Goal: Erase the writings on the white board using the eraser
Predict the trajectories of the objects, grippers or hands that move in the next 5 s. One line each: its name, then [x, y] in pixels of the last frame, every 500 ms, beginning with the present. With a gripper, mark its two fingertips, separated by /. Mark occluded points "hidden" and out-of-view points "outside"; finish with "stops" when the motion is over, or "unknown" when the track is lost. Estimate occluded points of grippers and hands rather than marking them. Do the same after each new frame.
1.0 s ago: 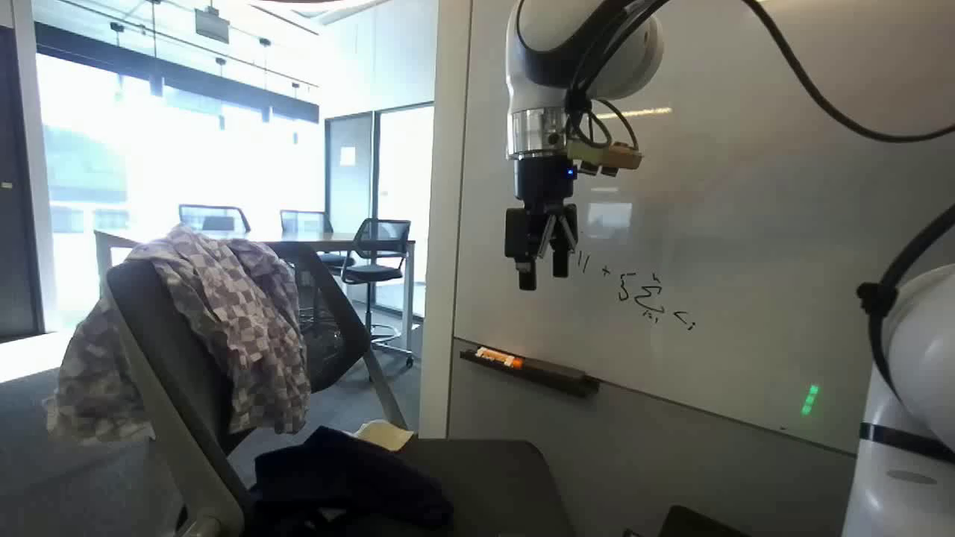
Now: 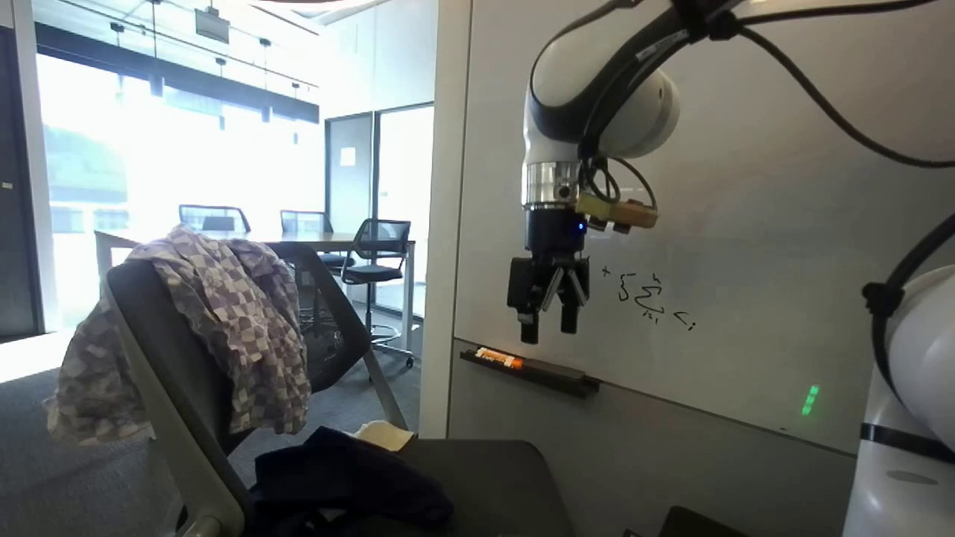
gripper: [568, 329]/[533, 339] [557, 395]/[516, 408] [590, 503]/[546, 531] outside [528, 527]/outside [559, 522]/outside [558, 516]/outside [506, 520]/outside [476, 509]/outside [490, 521]/outside [478, 533]/outside

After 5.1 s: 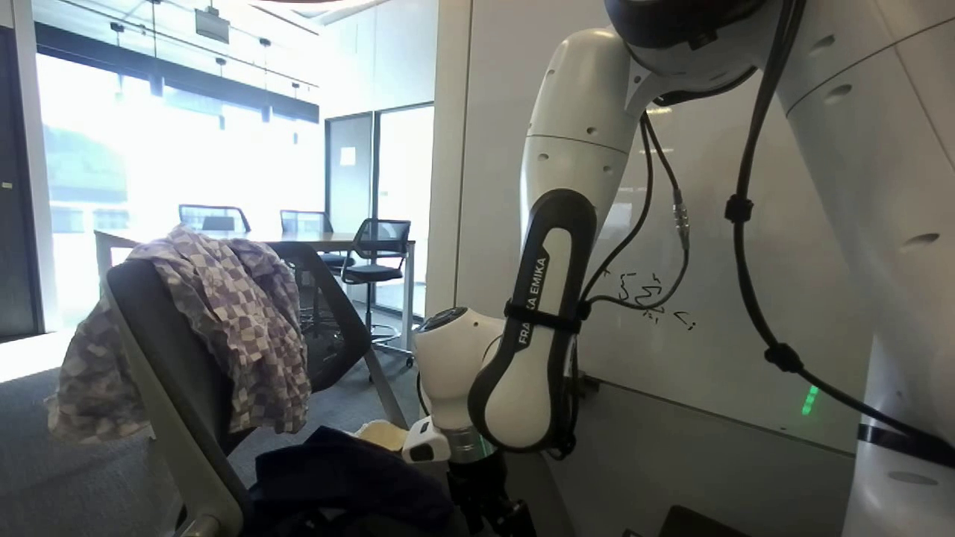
whiteboard eraser: hidden hidden hidden hidden hidden [540, 415] [542, 382] hidden hidden hidden hidden
gripper: [477, 534]/outside [462, 536]/outside outside outside [509, 484]/[526, 510] [520, 412]/[536, 441] [532, 359]/[546, 390] [537, 303]/[547, 334] [560, 274]/[563, 303] [594, 244]/[593, 271] [628, 253]/[624, 279]

